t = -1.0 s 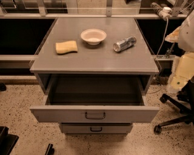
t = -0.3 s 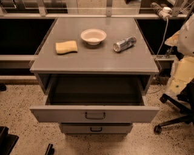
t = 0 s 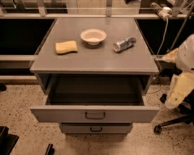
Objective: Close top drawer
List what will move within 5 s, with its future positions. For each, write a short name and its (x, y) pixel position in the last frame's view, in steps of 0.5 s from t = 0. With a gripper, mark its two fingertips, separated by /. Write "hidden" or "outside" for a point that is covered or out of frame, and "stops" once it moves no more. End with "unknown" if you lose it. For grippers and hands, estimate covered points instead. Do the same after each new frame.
grey drawer with black handle: (95, 99) (95, 99) (95, 99) (95, 99) (95, 99) (95, 99) (95, 99) (95, 93) (95, 88) (95, 86) (95, 84)
robot gripper with yellow fingers: (162, 58)/(168, 107) (154, 76)/(163, 115) (152, 84)/(157, 105) (151, 96)/(153, 102) (148, 116)/(149, 119) (152, 123)/(153, 127) (152, 116)/(153, 119) (152, 110)/(153, 113) (150, 103)/(151, 106) (141, 100)/(142, 103) (133, 97)/(133, 100)

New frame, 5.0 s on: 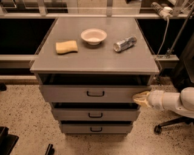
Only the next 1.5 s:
robot gripper with yellow fingers: (133, 97)/(133, 100) (143, 100)/(143, 103) (153, 102)/(154, 106) (160, 104)/(160, 107)

